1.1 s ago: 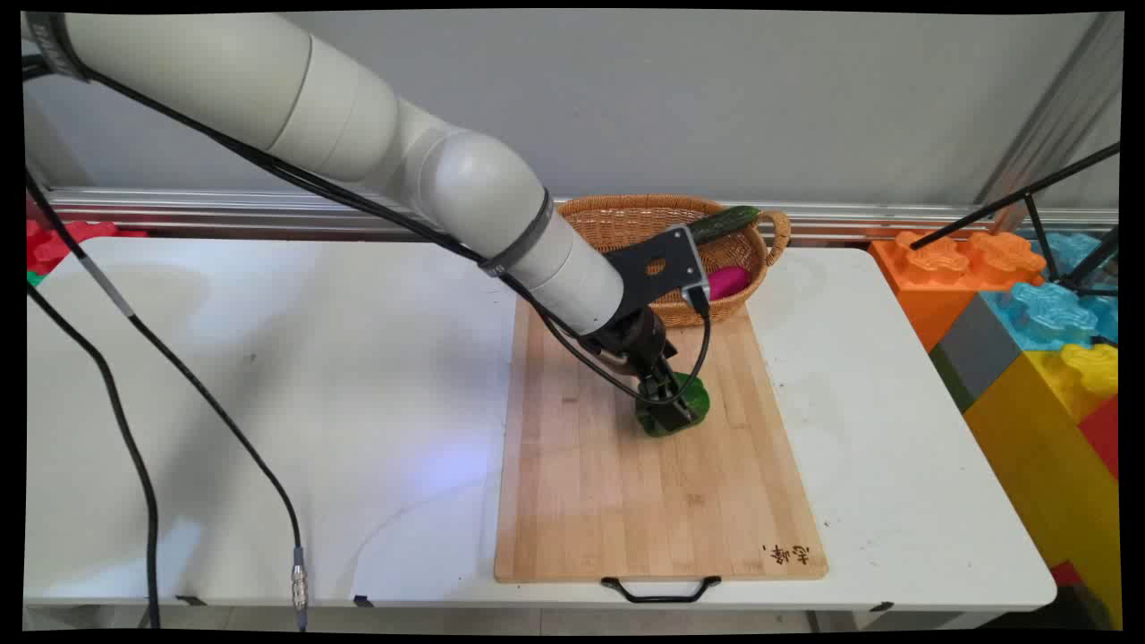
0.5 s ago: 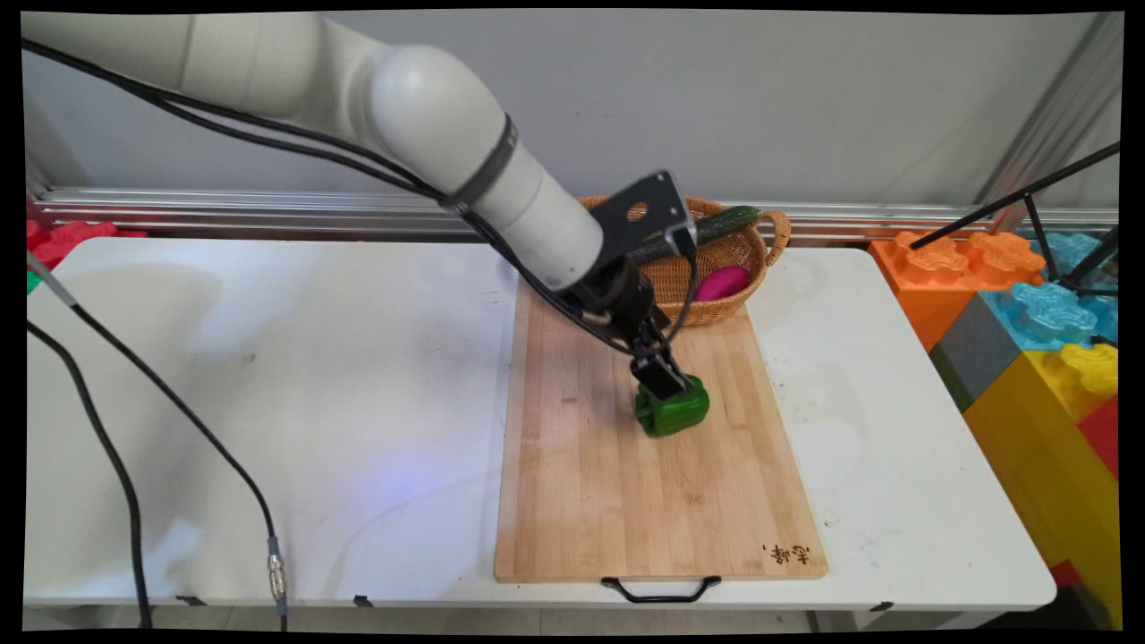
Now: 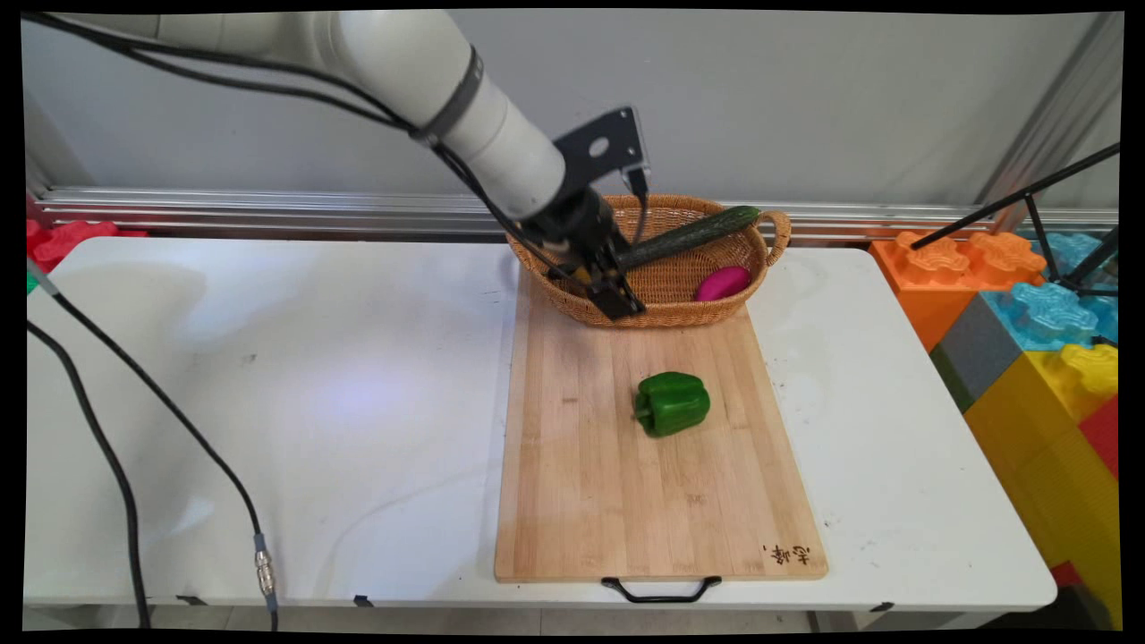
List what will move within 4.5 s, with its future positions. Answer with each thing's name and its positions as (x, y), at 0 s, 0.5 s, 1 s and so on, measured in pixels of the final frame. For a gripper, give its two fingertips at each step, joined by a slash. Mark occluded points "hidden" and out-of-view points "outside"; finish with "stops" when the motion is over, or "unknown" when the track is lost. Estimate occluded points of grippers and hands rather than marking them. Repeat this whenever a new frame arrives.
yellow potato: (599, 284) (599, 284) (599, 284) (599, 284) (602, 284) (614, 274) (637, 256) (631, 298) (589, 343) (567, 361)
black robot gripper: (626, 315)/(614, 286) (590, 275)/(583, 250) (585, 295)/(581, 267) (593, 299)/(590, 271) (600, 299)/(596, 272) (616, 287)/(609, 263) (641, 269)/(631, 245) (632, 312)/(625, 284) (585, 358)/(585, 330) (562, 376)/(565, 349)

